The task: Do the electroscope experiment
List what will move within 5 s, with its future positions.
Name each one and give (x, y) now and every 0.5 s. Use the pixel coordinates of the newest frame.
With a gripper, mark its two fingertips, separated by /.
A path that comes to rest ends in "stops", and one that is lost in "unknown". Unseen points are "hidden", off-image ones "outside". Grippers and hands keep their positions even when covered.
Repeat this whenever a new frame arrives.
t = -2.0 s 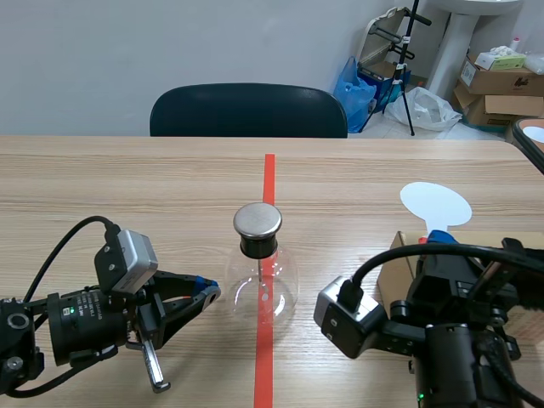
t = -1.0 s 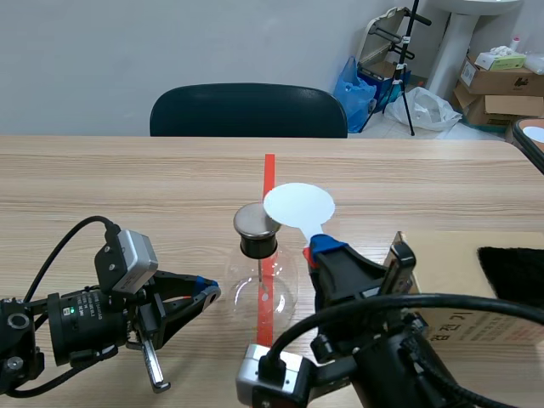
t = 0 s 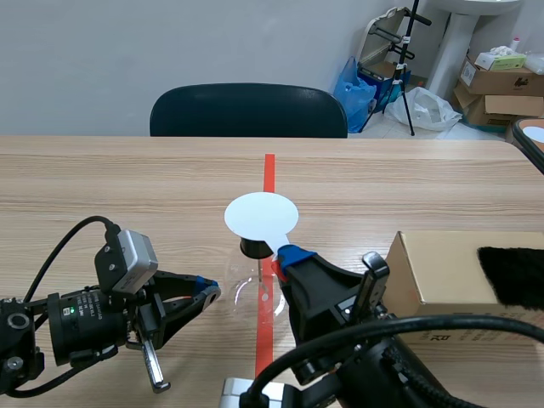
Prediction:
white paddle with red-taped handle: (268, 229) (299, 221) (331, 213) (403, 213) (402, 212) (349, 219) (289, 228) (264, 231) (264, 231) (309, 219) (382, 212)
robot's right gripper: (277, 260)/(278, 259) (277, 260)/(278, 259) (315, 245)/(315, 244) (403, 236)/(404, 235) (407, 236)/(408, 235) (323, 243)/(323, 242) (275, 261)/(275, 260) (275, 261)/(275, 260) (275, 261)/(275, 260) (306, 248)/(306, 247) (386, 235)/(386, 234)

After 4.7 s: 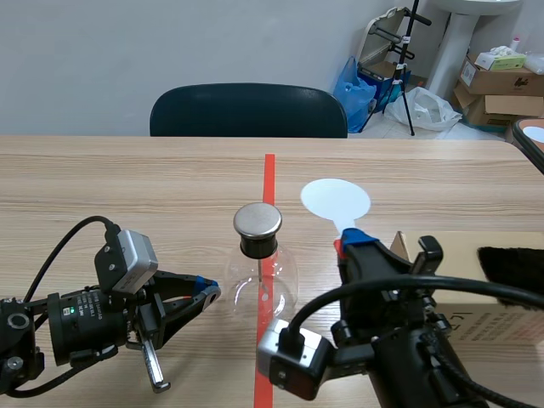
white paddle with red-taped handle: (339, 212) (411, 212) stops
robot's right gripper: (339, 239)/(340, 238) (405, 236)/(406, 235) stops

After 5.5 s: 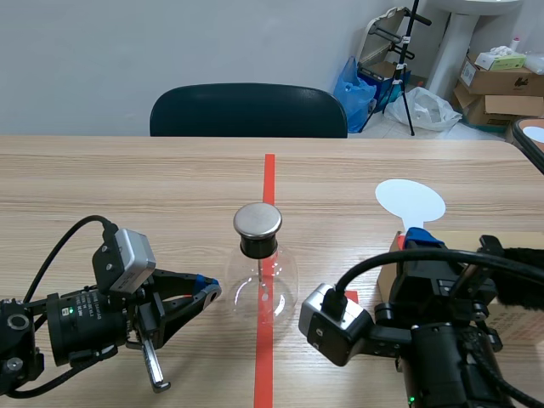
white paddle with red-taped handle: (412, 212) (412, 212) (412, 212) (428, 228) (453, 254) (446, 288) (454, 294) (454, 298) stops
robot's left gripper: (218, 287)/(218, 287) (218, 287)/(218, 287) (218, 287)/(218, 287) (218, 286)/(218, 286) (205, 292)/(205, 292) (133, 286)/(134, 352) (81, 238)/(78, 364) (81, 237)/(78, 363) (82, 240)/(79, 367) stops
robot's right gripper: (407, 236)/(408, 235) (407, 236)/(408, 235) (407, 236)/(408, 235) (433, 245)/(434, 244) (453, 277)/(454, 276) (459, 326)/(459, 325) (463, 327)/(463, 326) (460, 336)/(461, 334) (458, 333)/(459, 331) (450, 352)/(468, 313) (445, 362)/(475, 299)

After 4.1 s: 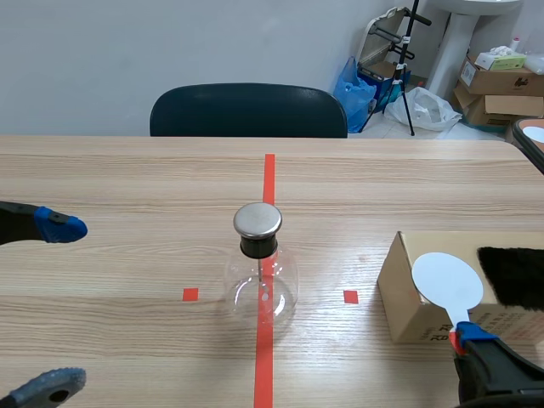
robot's right gripper: (458, 333)/(459, 331) (447, 358)/(472, 305) (445, 362)/(475, 299) (445, 362)/(475, 299) (445, 362)/(475, 299) (445, 362)/(475, 299) (445, 362)/(475, 299) (447, 362)/(477, 299) (447, 362)/(477, 299) (447, 362)/(477, 299) (449, 364)/(482, 300)

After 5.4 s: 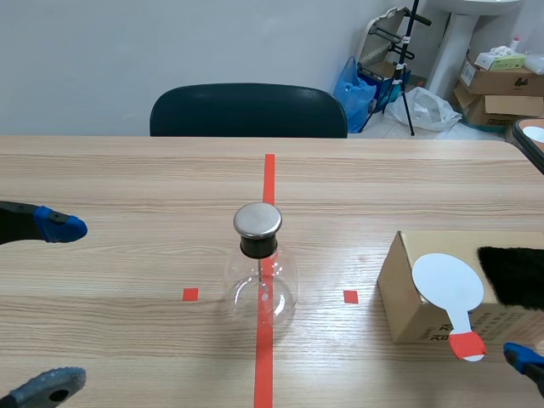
robot's left gripper: (82, 240)/(79, 367) (82, 239)/(79, 366) (82, 239)/(79, 366) (55, 204)/(73, 277) outside/(34, 215) outside/(14, 230) outside/(31, 197) outside/(48, 217) outside/(52, 225) stops
robot's right gripper: outside/(512, 354) (460, 331)/outside (423, 241)/(522, 174) (369, 227)/(442, 155) (390, 242)/(463, 177) (427, 261)/(503, 198) (434, 284)/(507, 222) (427, 262)/(503, 199) (427, 261)/(503, 198) (426, 256)/(503, 193) (426, 256)/(503, 193)

